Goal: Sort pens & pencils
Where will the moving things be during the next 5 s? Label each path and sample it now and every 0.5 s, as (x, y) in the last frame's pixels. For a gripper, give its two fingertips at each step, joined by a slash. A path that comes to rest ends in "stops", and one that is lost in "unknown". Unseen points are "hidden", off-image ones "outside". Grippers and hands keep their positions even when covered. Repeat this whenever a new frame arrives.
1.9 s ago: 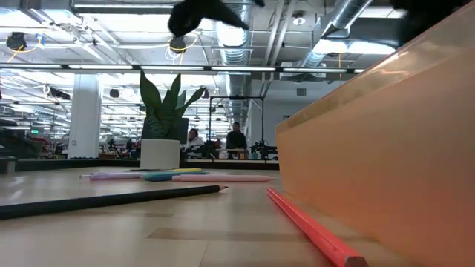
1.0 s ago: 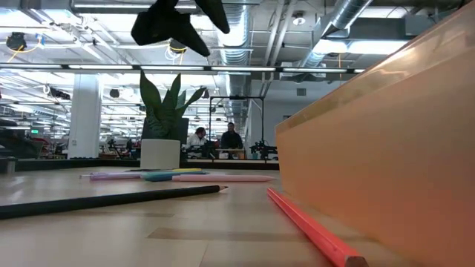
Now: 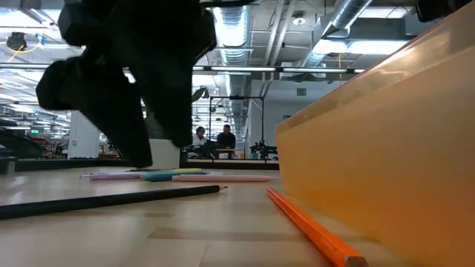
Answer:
robot's left gripper: (148, 163)/(181, 145) (171, 153)/(204, 133) (129, 198)/(155, 197) (93, 223)/(96, 225) (165, 130)/(165, 130) outside outside outside outside outside outside
robot's right gripper: (455, 57)/(462, 81) (425, 34)/(427, 65) (429, 30)/(430, 62) (429, 30)/(430, 62) (409, 9)/(409, 46) outside outside outside outside (371, 20)/(371, 22) outside

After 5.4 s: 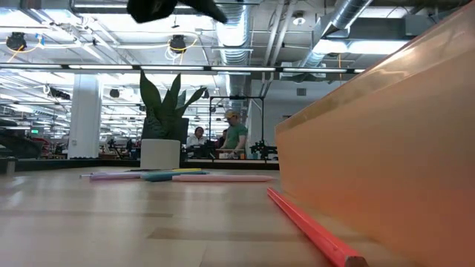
red pencil: (313, 229) (313, 229) (313, 229) (313, 229) (335, 231) (370, 233) (361, 232) (330, 233) (313, 232) stops
robot's left gripper: (227, 23)/(240, 5) (217, 86)/(234, 73) (265, 108)/(297, 80) (268, 149)/(269, 149) (276, 196)/(276, 196) (314, 190)/(314, 190) (336, 199)/(336, 199) (247, 176)/(247, 176) (250, 23)/(250, 23) outside outside
robot's right gripper: outside outside outside outside outside outside outside outside (451, 88)/(459, 104) outside/(341, 17) outside

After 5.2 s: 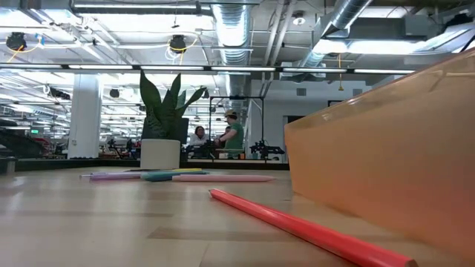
robot's left gripper: outside outside outside outside outside (156, 26)/(173, 9) (215, 49)/(234, 28) (229, 49)/(249, 30) (233, 33)/(252, 12) outside outside

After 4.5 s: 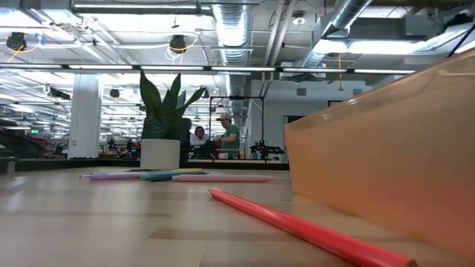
red pencil: (313, 232) (313, 232) (313, 232) (313, 232) (313, 232) (313, 232) (313, 232) (313, 232) (313, 232) (313, 232) (289, 222)
robot's left gripper: outside outside outside outside outside outside outside (198, 3)/outside outside (249, 83)/(244, 56) (237, 176)/(215, 171)

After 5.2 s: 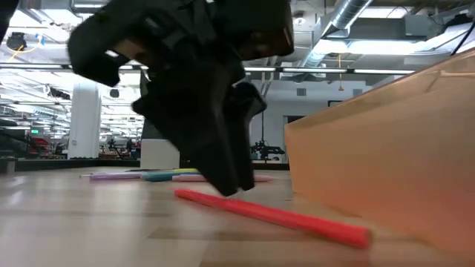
red pencil: (273, 216) (12, 205) (3, 200) (1, 200) (1, 200) (9, 211) (27, 205) (119, 27) hidden hidden hidden
robot's left gripper: (247, 189)/(228, 193) (238, 213)/(231, 216) (216, 160)/(216, 160) outside outside outside outside (191, 5)/(191, 5) outside outside outside

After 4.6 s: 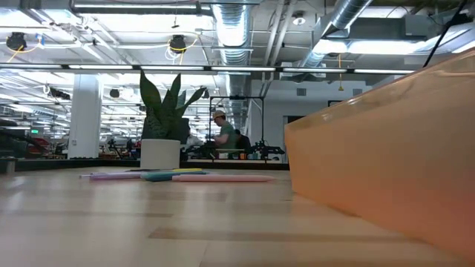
robot's right gripper: outside outside outside outside (459, 63)/(474, 79) (450, 150)/outside (467, 194)/outside (462, 213)/outside (446, 196)/(447, 195) (408, 74)/(409, 75) (466, 110)/(450, 120)

